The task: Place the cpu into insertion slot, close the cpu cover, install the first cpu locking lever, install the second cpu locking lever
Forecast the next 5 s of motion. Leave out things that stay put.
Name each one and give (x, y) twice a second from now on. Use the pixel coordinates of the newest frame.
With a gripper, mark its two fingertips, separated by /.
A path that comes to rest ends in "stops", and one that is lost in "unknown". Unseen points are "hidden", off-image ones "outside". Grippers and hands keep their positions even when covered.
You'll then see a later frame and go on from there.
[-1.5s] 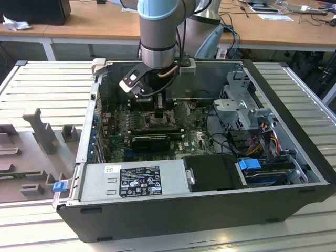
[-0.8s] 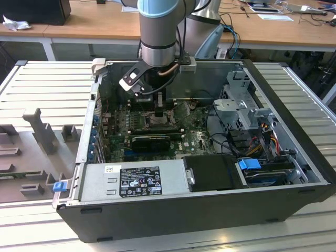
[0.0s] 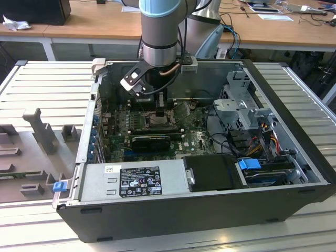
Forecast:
gripper: (160, 116)/(160, 116) (160, 116)/(160, 116) (160, 116)/(160, 116) (160, 115)/(160, 115) (166, 108)/(166, 108) (172, 108)/(172, 108) (177, 108)/(177, 107) (184, 107)/(184, 107) (189, 106)/(189, 106) (196, 107)/(196, 107) (193, 109)/(193, 109)

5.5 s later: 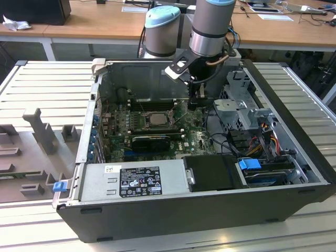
metal cpu cover: (179, 112) (179, 112) (178, 112) (178, 111) (177, 111) (176, 111) (175, 110) stops
gripper: (191, 109)/(191, 109) (190, 109)/(190, 108) (190, 109)/(189, 109) (189, 109)/(189, 109) (188, 109)/(188, 109) (186, 109)/(186, 109) (184, 109)/(184, 109) (183, 109)/(183, 109) (182, 109)/(182, 109) stops

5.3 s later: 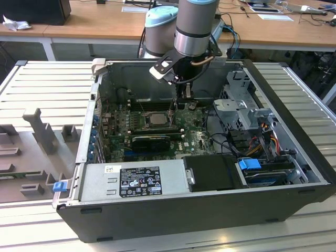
metal cpu cover: (172, 110) (172, 110) (172, 110) (171, 110) (171, 110) (171, 110) (168, 112) (164, 115) (161, 117) (158, 119) (158, 119)

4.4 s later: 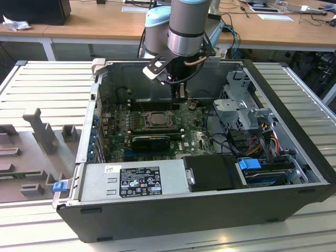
gripper: (175, 109)/(175, 109) (174, 109)/(174, 109) (174, 109)/(174, 109) (173, 109)/(173, 109) (170, 109)/(170, 109) (167, 111)/(167, 111) (164, 113)/(164, 113) (162, 114)/(162, 114) (158, 114)/(158, 114) stops

